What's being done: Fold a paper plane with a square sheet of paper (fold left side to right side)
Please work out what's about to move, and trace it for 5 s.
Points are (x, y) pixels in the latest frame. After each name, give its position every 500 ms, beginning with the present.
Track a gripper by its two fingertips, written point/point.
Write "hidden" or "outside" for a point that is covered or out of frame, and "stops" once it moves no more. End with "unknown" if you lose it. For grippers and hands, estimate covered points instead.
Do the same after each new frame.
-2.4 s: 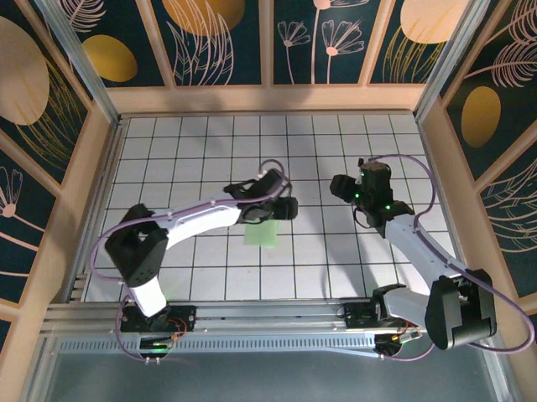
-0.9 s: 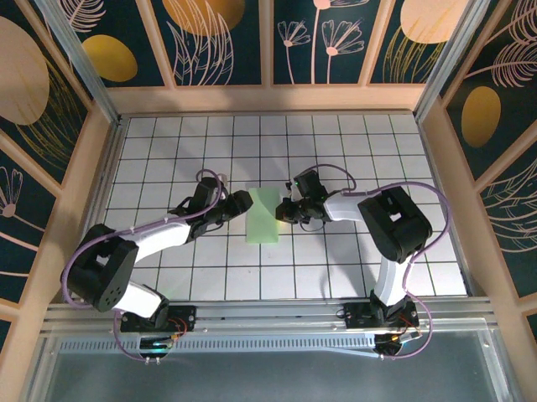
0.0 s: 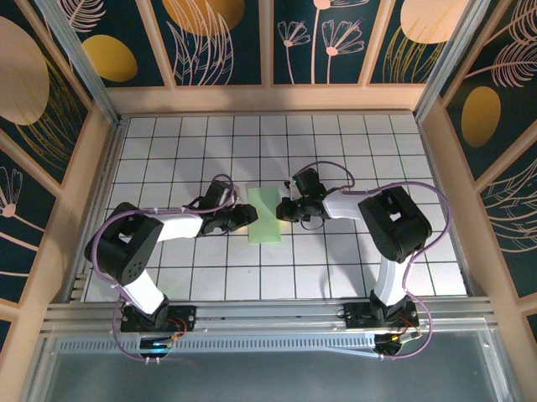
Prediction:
robot's left gripper: (247, 221)/(256, 217) (250, 219)/(259, 215) (249, 216)/(258, 211) (253, 214)/(253, 214) (254, 211)/(254, 211) (254, 211)/(254, 211) (254, 212)/(254, 212) (251, 215)/(254, 213) (243, 204)/(249, 202) (259, 204)/(260, 204) (260, 207)/(260, 207)
robot's right gripper: (278, 216)/(278, 216) (278, 216)/(278, 216) (278, 216)/(278, 216) (278, 214)/(279, 214) (276, 208)/(289, 205) (259, 246)/(274, 231) (256, 238)/(268, 225) (261, 233)/(261, 233) (265, 237)/(265, 237) (259, 245)/(259, 245) (264, 238)/(264, 238)

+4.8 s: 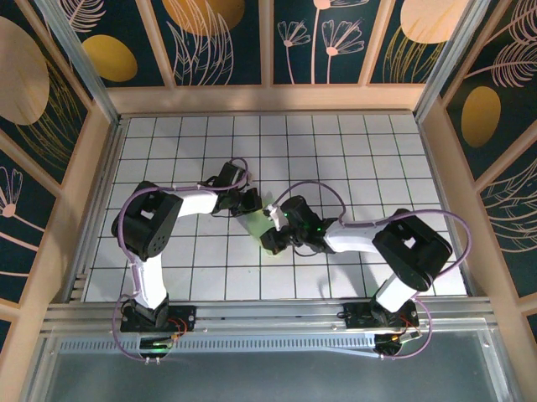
robot's left gripper: (260, 207)/(260, 207) (260, 207)/(260, 207) (261, 207)/(261, 207) (261, 207)/(261, 207) (261, 207)/(261, 207) (258, 204)/(262, 202) (253, 204)/(253, 203) (263, 225)/(264, 225) (262, 228)/(262, 228) stops
robot's right gripper: (261, 241)/(261, 241) (270, 235)/(270, 235) (274, 232)/(274, 232) (275, 231)/(275, 231) (275, 232)/(275, 232) (275, 232)/(275, 232) (273, 231)/(273, 231) (273, 231)/(273, 231) (272, 231)/(272, 230) (272, 230)/(272, 230) (271, 226)/(275, 225)

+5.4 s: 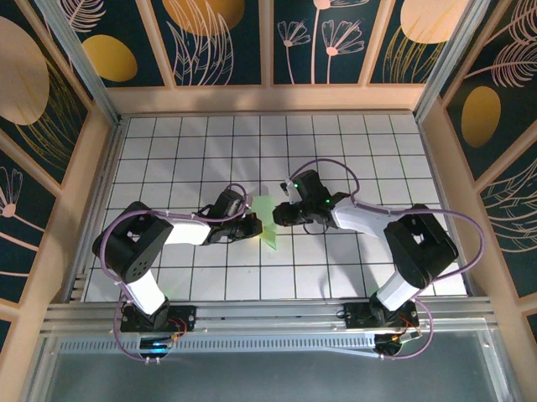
robot's right gripper: (275, 218)/(278, 218) (267, 242)/(267, 242) (268, 247)/(269, 247) (268, 249)/(269, 249) (269, 249)/(269, 249) (272, 253)/(272, 253) (274, 248)/(274, 248) (271, 242)/(271, 242) stops

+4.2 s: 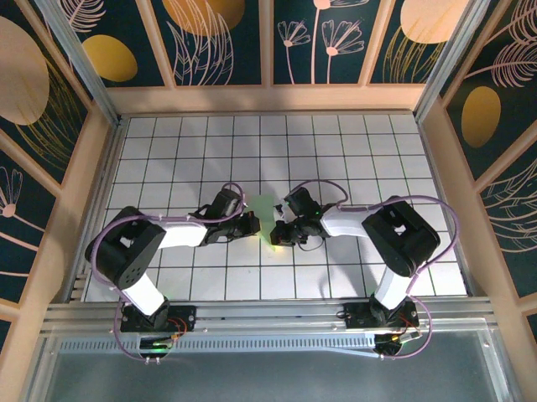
robot's left gripper: (259, 227)/(259, 227) (262, 232)/(262, 232) (263, 233)/(263, 233) (263, 232)/(263, 232) (260, 229)/(260, 229) (249, 217)/(249, 217) (235, 211)/(235, 211) (257, 221)/(257, 221) stops
robot's right gripper: (272, 243)/(272, 243) (272, 243)/(272, 243) (272, 243)/(272, 243) (273, 243)/(273, 243) (273, 242)/(273, 242) (273, 242)/(273, 242) (276, 239)/(276, 239) (277, 238)/(278, 238) (278, 237)/(278, 237) (277, 229)/(277, 229) (270, 234)/(270, 234)

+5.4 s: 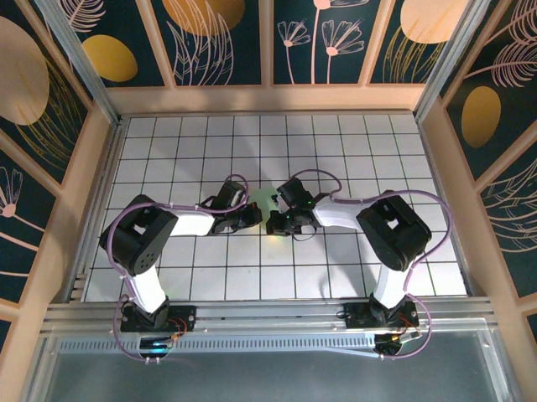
robot's left gripper: (259, 217)/(259, 217) (259, 217)/(259, 217) (259, 217)/(259, 217) (259, 217)/(259, 217) (259, 217)/(259, 217) (256, 208)/(262, 206) (233, 204)/(243, 199) (236, 203)/(247, 196) (243, 202)/(253, 193) (253, 196)/(258, 192) (256, 192)/(256, 192)
robot's right gripper: (268, 232)/(269, 232) (268, 232)/(268, 232) (270, 233)/(271, 233) (278, 238)/(278, 238) (287, 243)/(287, 243) (289, 220)/(300, 220) (277, 214)/(287, 213) (276, 212)/(276, 212) (278, 206)/(278, 206) (280, 205)/(280, 205) (284, 203)/(294, 201)

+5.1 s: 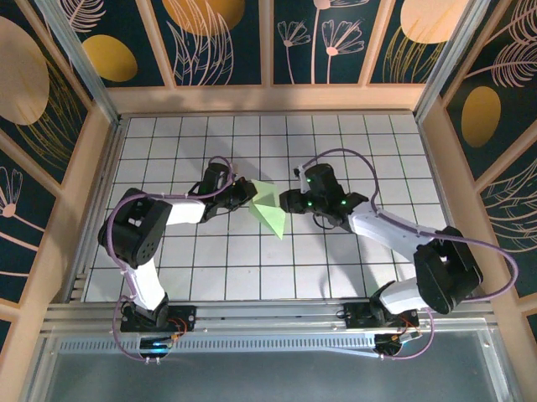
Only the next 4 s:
green paper sheet: (268, 207) (267, 208) (266, 210) (266, 210) (266, 212) (266, 214) (262, 220) stops
robot's left gripper: (256, 191)/(256, 191) (258, 194)/(258, 194) (258, 195)/(258, 195) (258, 195)/(258, 195) (252, 197)/(256, 195) (228, 196)/(234, 192) (230, 203)/(235, 199) (239, 215)/(244, 211) (250, 221)/(257, 216)
robot's right gripper: (282, 200)/(296, 197) (267, 229)/(282, 223) (266, 229)/(277, 225) (270, 230)/(276, 227) (275, 229)/(275, 229) (276, 230)/(276, 230) (271, 237)/(271, 237) (272, 240)/(272, 240) (272, 241)/(272, 241)

